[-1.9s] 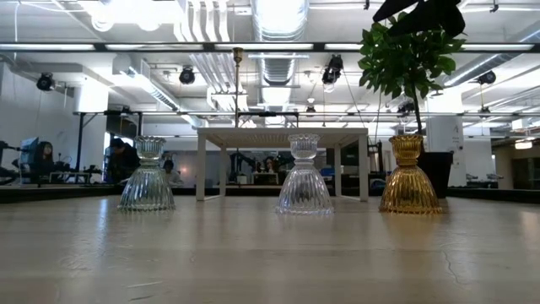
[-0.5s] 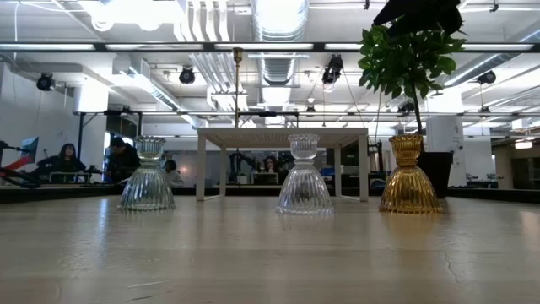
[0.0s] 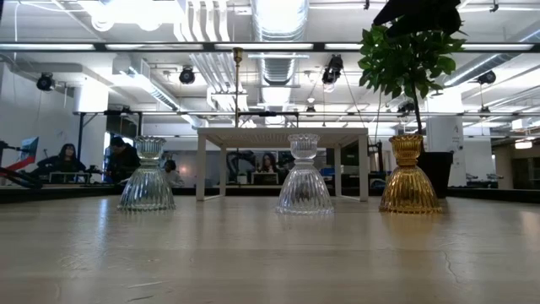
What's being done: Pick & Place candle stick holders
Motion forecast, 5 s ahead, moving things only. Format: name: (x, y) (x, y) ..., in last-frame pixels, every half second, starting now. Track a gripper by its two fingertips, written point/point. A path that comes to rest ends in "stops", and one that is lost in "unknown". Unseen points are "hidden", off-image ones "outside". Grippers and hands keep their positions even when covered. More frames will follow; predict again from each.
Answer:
robot's right gripper: (375, 24)/(384, 35) (374, 25)/(384, 36) (372, 29)/(381, 41) (366, 43)/(376, 53) stops

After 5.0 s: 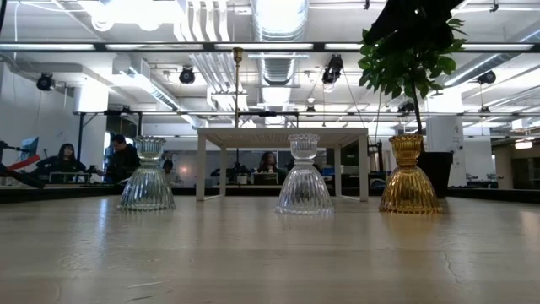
tall brass candlestick holder: hidden hidden hidden hidden (9, 131) (48, 81) (163, 66) (234, 57) (241, 53) (248, 50) (255, 49)
robot's right gripper: (365, 42)/(376, 54) (365, 42)/(376, 54) (364, 41)/(375, 53) (347, 14)/(355, 30) (291, 3)/(298, 26) outside/(219, 3) outside outside outside outside outside

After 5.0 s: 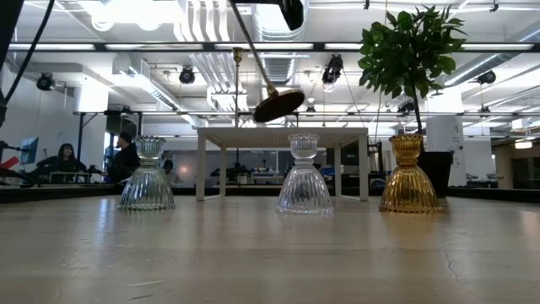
tall brass candlestick holder: (255, 49) (298, 20) (294, 35) (298, 34) (305, 30) (318, 24) (324, 19) (313, 25) (314, 24) (316, 24) (335, 21)
robot's right gripper: outside outside outside outside outside/(276, 15) outside/(260, 1) outside outside outside outside outside

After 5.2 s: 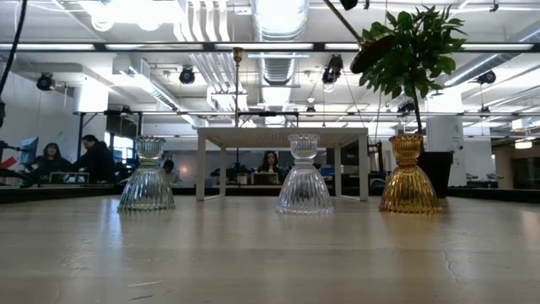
tall brass candlestick holder: (343, 19) (335, 24) (304, 29) (285, 44) (282, 65) (289, 73) (316, 74) (318, 71) (310, 72) (301, 75) (291, 78)
robot's right gripper: outside outside outside (271, 22)/(272, 22) (273, 42)/(273, 42) (282, 52)/(282, 52) (307, 55)/(307, 55) (317, 55)/(317, 55) (288, 52)/(288, 52) (275, 57)/(275, 57) (282, 61)/(282, 61)

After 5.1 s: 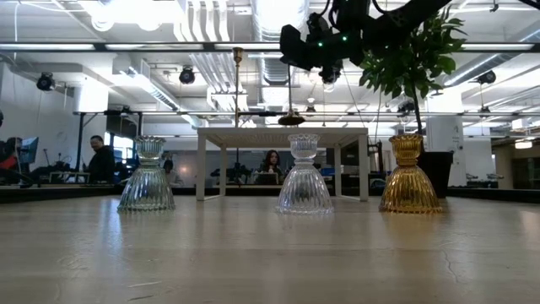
tall brass candlestick holder: (289, 79) (285, 83) (282, 85) stops
robot's right gripper: (282, 59)/(283, 60) (278, 66)/(278, 66) (276, 69)/(277, 69) (276, 69)/(276, 69) (276, 74)/(276, 74) (275, 76)/(275, 76) (275, 76)/(275, 77) (273, 77)/(273, 77) (270, 79)/(270, 79) (273, 79)/(273, 80) (269, 84)/(272, 85)

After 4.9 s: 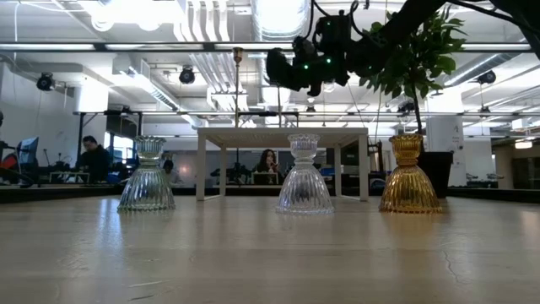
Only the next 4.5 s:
robot's right gripper: (270, 81)/(272, 82) (269, 82)/(275, 84) (274, 78)/(284, 82) (281, 68)/(291, 74) (314, 27)/(319, 38) outside outside (360, 0)/(360, 6) (351, 23)/(352, 27) (357, 15)/(358, 21)

